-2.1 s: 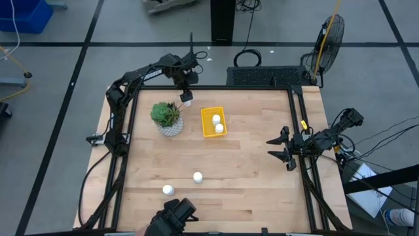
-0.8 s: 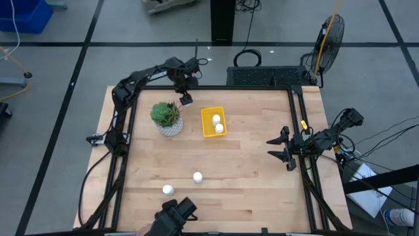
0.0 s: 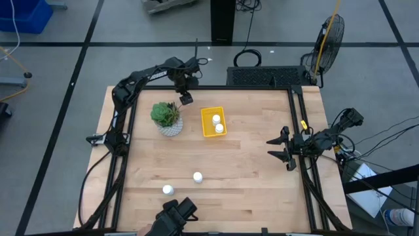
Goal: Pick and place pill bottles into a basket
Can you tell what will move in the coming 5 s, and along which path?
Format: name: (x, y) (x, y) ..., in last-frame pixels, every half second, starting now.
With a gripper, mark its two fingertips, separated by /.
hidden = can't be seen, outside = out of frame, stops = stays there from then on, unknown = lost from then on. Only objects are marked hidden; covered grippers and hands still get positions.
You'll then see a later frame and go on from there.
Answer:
robot's left gripper: (183, 95)/(186, 102) (184, 96)/(186, 101) (184, 95)/(187, 102) (185, 94)/(188, 101) (187, 98)/(188, 103) (190, 95)/(192, 101) (195, 97)/(197, 104) (201, 109)/(202, 116) (208, 114)/(209, 120) (209, 117)/(210, 123) (208, 124)/(209, 131)

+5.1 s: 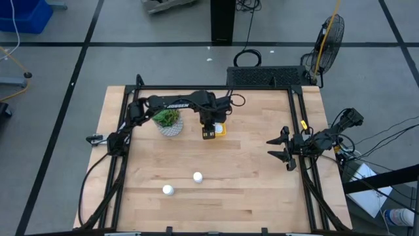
white pill bottle: (198, 178) (198, 178) (198, 178) (198, 178) (198, 178) (198, 178) (198, 178) (198, 178) (198, 177) (197, 177) (198, 168)
robot's left gripper: (209, 126)/(209, 132) (209, 126)/(210, 134) (205, 121)/(206, 131) (201, 143)/(200, 155) (199, 162)/(197, 174) (200, 170)/(198, 182) (199, 169)/(198, 180) (200, 170)/(199, 181) (201, 171)/(199, 182) (199, 175)/(198, 182) (200, 167)/(199, 174)

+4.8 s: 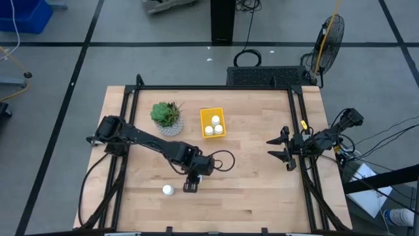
white pill bottle: (197, 177) (200, 151) (202, 119) hidden hidden hidden hidden hidden hidden hidden hidden
robot's left gripper: (199, 174)/(199, 181) (203, 149)/(202, 157) (202, 109)/(203, 115) (203, 101)/(203, 107) (208, 104)/(209, 109) (211, 109)/(212, 114) (215, 109)/(215, 114) (214, 110)/(215, 115) (213, 111)/(214, 116) stops

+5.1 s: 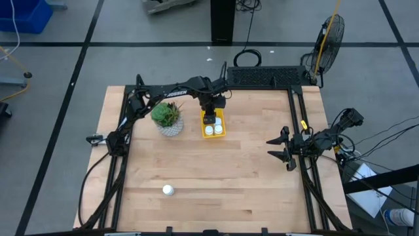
robot's left gripper: (213, 114)/(213, 119) (212, 112)/(212, 121) (211, 111)/(211, 118) (207, 118)/(207, 128) (200, 161)/(198, 174) (181, 183)/(180, 196) (170, 182)/(170, 194) stops

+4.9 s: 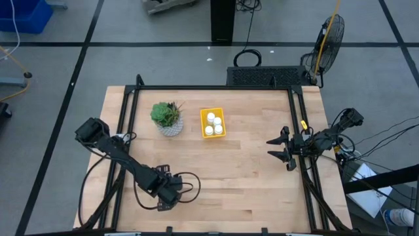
white pill bottle: hidden hidden hidden (189, 146) (189, 122) (197, 111) hidden hidden hidden hidden hidden
robot's left gripper: (170, 184)/(171, 195) (171, 187)/(172, 195) (178, 178)/(178, 186) (187, 148)/(188, 156) (188, 113)/(189, 120) (195, 106)/(196, 113) (203, 107)/(203, 113) (205, 110)/(206, 115) (207, 110)/(207, 116) (206, 114)/(206, 119) (206, 116)/(206, 122)

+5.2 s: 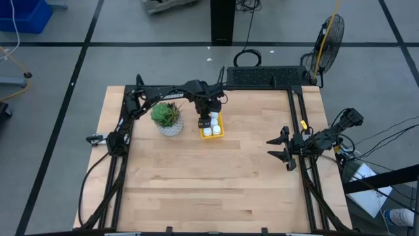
robot's left gripper: (207, 116)/(207, 123) (207, 114)/(207, 121) (206, 114)/(207, 121) (206, 109)/(207, 117) (208, 133)/(207, 143) (198, 165)/(196, 176) (186, 175)/(183, 186) (166, 169)/(164, 179) (163, 157)/(161, 168) (169, 161)/(165, 172) (163, 156)/(159, 168)

